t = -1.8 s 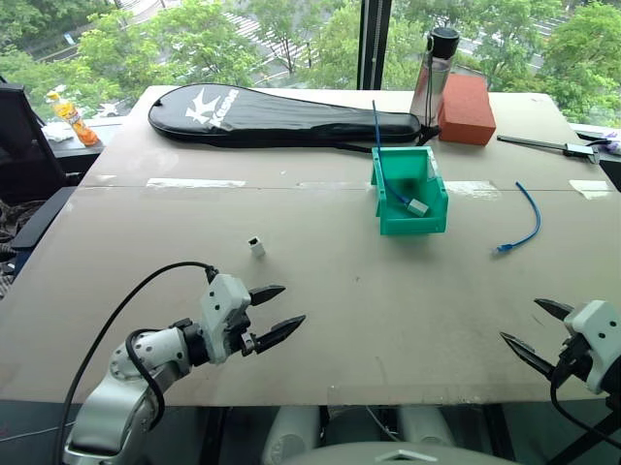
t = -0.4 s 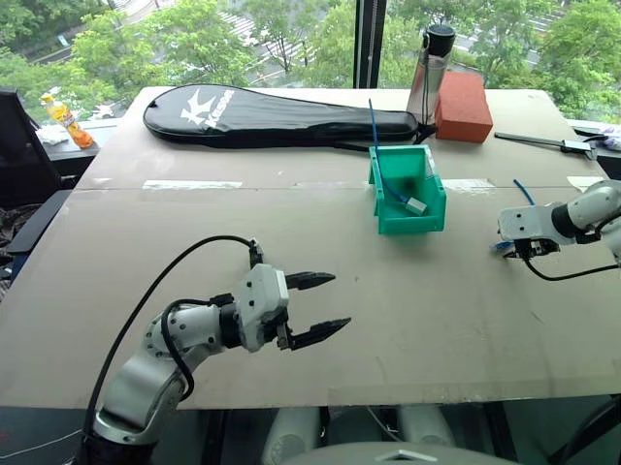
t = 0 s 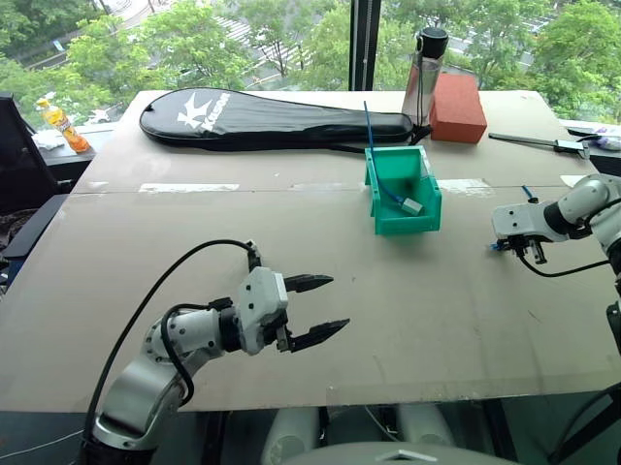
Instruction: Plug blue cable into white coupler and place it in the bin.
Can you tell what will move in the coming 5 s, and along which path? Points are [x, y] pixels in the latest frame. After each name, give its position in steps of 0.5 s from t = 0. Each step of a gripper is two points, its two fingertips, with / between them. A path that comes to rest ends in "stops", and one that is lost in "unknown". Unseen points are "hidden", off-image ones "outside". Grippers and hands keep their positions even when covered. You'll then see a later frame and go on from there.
blue network cable: [531, 222] [466, 242] [429, 254] [433, 255] [434, 253] [439, 242] [450, 226] [464, 205] [467, 195] [440, 193] [428, 195]
left gripper: [334, 279]/[350, 320] [322, 271]/[340, 307] [326, 258]/[343, 292] [353, 247]/[364, 280] [377, 246]/[384, 274] [389, 245]/[393, 260] [399, 236]/[402, 245] [407, 221]/[409, 232] [355, 205]/[370, 235] [264, 217]/[292, 248] [239, 236]/[261, 252]
right gripper: [498, 242]/[497, 250] [425, 257]/[423, 267] [404, 264]/[394, 287] [455, 269]/[429, 311] [480, 281]/[447, 321] [466, 282]/[433, 306] [442, 256]/[419, 269] [411, 213]/[406, 217] [407, 210]/[403, 214] [387, 209]/[383, 213] [375, 214]/[372, 218]

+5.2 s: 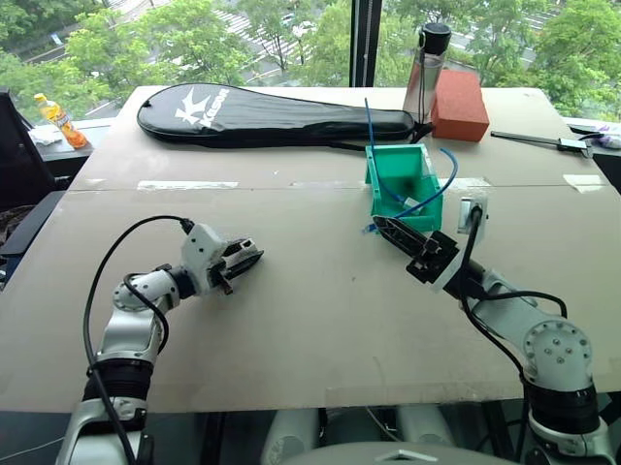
blue network cable: [429, 196] [453, 187] [413, 179] [358, 201] [346, 218] [345, 216] [354, 171] [362, 127] [377, 106] [380, 139] [383, 172]
small white coupler: [250, 248] [305, 257] [378, 271] [378, 272] [378, 272] [378, 272] [391, 234] [403, 195] [417, 176] [415, 193] [412, 210]
left gripper: [248, 240]/[264, 251] [308, 252]/[318, 262] [382, 265]/[387, 279] [382, 266]/[387, 281] [382, 266]/[387, 281] [381, 266]/[386, 281] [395, 230]/[400, 242] [408, 193]/[413, 203] [417, 171]/[425, 179] [387, 168]/[405, 179] [357, 166]/[384, 179]
right gripper: [376, 216]/[373, 220] [398, 221]/[395, 226] [397, 240]/[394, 247] [374, 252]/[372, 260] [374, 259]/[374, 267] [372, 258]/[372, 267] [420, 249]/[408, 264] [469, 241]/[445, 260] [518, 225]/[483, 244] [522, 214]/[481, 239] [526, 202]/[478, 234]

